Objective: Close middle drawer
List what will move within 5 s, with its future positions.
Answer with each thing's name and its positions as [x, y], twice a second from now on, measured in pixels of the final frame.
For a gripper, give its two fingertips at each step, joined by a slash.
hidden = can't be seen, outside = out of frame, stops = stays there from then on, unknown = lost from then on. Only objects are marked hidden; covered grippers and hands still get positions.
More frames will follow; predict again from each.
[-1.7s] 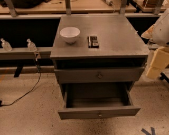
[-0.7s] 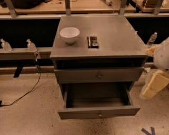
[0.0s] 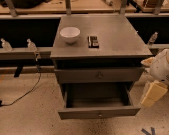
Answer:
robot gripper: [141, 62]/[142, 105] [125, 82]/[128, 123] [114, 106]/[119, 134] [113, 106]/[117, 134] [114, 106]/[115, 134] [115, 104]/[112, 134] [115, 102]/[112, 133] [115, 100]/[112, 129] [116, 96]/[112, 124] [116, 93]/[111, 119] [115, 90]/[110, 114]

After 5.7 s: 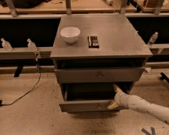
gray wooden drawer: [97, 97] [97, 97] [97, 96] [97, 95] [97, 95] [97, 95] [97, 95] [97, 95] [97, 94] [97, 92] [96, 91]
robot gripper: [114, 85]/[108, 108] [113, 82]/[107, 106] [112, 81]/[106, 104] [112, 82]/[105, 105] [111, 88]/[106, 111] [109, 96]/[105, 114] [104, 107]/[103, 112] [105, 105]/[105, 107] [104, 102]/[104, 104] [103, 99]/[103, 101] [102, 97]/[102, 99]

